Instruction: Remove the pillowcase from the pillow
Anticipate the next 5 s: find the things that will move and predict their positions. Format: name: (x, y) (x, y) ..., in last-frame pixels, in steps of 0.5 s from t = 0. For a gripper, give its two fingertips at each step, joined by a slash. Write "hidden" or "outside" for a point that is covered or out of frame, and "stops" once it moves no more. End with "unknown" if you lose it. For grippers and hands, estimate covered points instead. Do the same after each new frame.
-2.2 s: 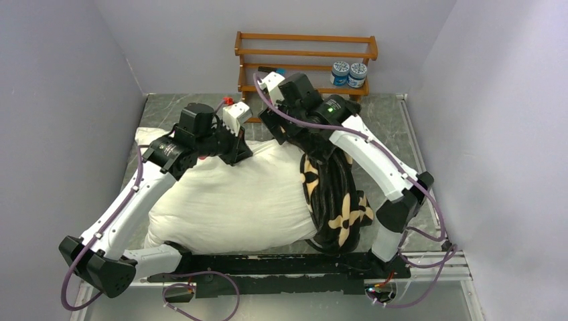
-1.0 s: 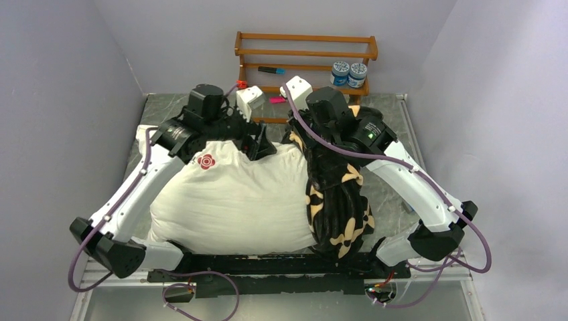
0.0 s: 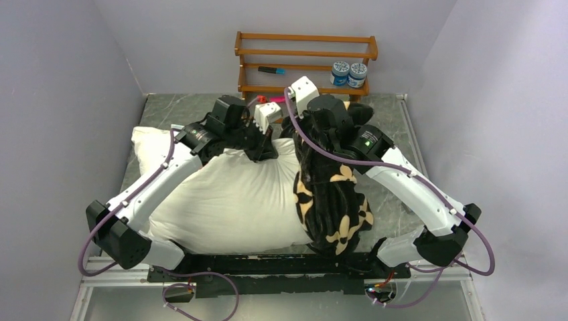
white pillow: (241, 195) (227, 190) (224, 190) (219, 190) (218, 190) (218, 189) (218, 188) (218, 188) (218, 188) (217, 187) (214, 183)
black pillowcase with tan flowers: (332, 183) (318, 176) (318, 174) (309, 170) (309, 172) (314, 175) (321, 178) (325, 179) (323, 181) (324, 182) (332, 183)
robot's left gripper: (277, 154)/(277, 155) (258, 150)/(259, 150) (252, 149)/(252, 149) (244, 150)/(244, 150) stops
robot's right gripper: (308, 122)/(308, 122) (322, 107)/(323, 106) (334, 106)/(336, 105) (307, 107)/(323, 101) (270, 127)/(291, 114) (293, 121)/(294, 121) (318, 116)/(319, 116) (322, 119)/(327, 116) (287, 124)/(308, 109) (290, 131)/(308, 117) (327, 121)/(328, 121)

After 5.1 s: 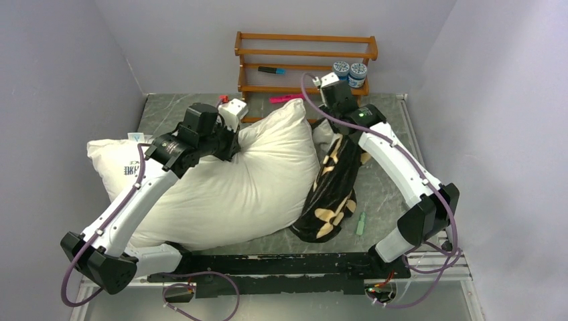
white pillow: (213, 182) (189, 179) (148, 176) (135, 177) (131, 178) (133, 176) (135, 171) (138, 162) (143, 158) stops
black pillowcase with tan flowers: (334, 184) (333, 178) (336, 161) (348, 152) (330, 176) (328, 178) stops
robot's left gripper: (238, 148)/(239, 148) (212, 140)/(212, 140) (169, 129)/(169, 129) (153, 125)/(154, 125) (147, 121)/(161, 117) (153, 121)/(182, 115) (155, 119)/(183, 115) (168, 107)/(194, 103) (166, 97)/(193, 91) (149, 113)/(179, 104) (131, 167)/(161, 156)
robot's right gripper: (341, 121)/(342, 121) (349, 120)/(350, 120) (367, 102)/(368, 102) (341, 117)/(342, 117) (303, 182)/(304, 182) (291, 186)/(305, 176) (315, 154)/(344, 144) (333, 152)/(364, 145) (351, 147)/(385, 144) (369, 147)/(404, 147) (372, 154)/(406, 155)

